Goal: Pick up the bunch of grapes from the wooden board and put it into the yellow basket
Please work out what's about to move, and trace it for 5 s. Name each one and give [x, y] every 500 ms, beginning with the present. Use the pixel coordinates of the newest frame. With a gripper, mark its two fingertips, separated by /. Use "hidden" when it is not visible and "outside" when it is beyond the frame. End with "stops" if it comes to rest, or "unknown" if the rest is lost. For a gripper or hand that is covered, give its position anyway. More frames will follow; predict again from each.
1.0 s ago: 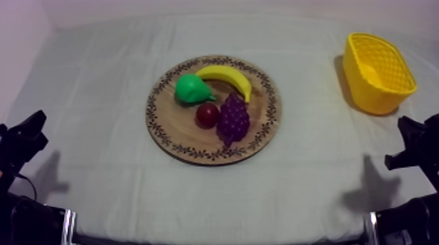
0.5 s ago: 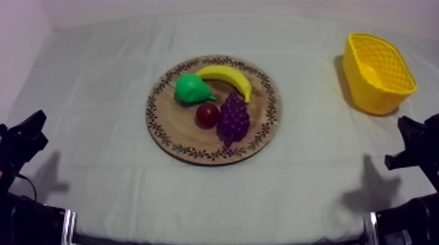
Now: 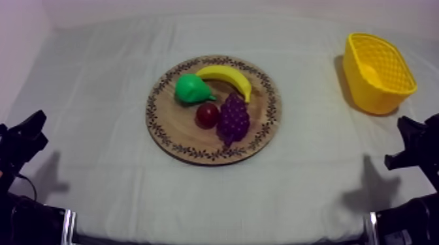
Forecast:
robot's right gripper: [405, 123]/[405, 123] [404, 123]/[404, 123] [402, 87]/[402, 87] [373, 20]/[373, 20] outside [254, 15]/[254, 15] [241, 54]/[241, 54] [219, 65]/[271, 51] [224, 103]/[271, 85] [219, 120]/[260, 102] [219, 124]/[254, 107]

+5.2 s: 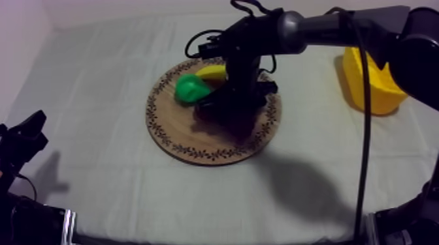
purple bunch of grapes: [237, 120] [284, 66] [342, 27] [389, 34] [387, 63] [377, 76] stops
robot's right gripper: [222, 121]/[249, 107] [244, 79]/[272, 68] [330, 9]/[356, 3] [383, 24]/[406, 21] [370, 58]/[393, 57] [367, 51]/[399, 51] [380, 35]/[411, 33] [397, 60]/[419, 57] [401, 102]/[406, 101] [404, 115]/[404, 115] [402, 123]/[402, 123]

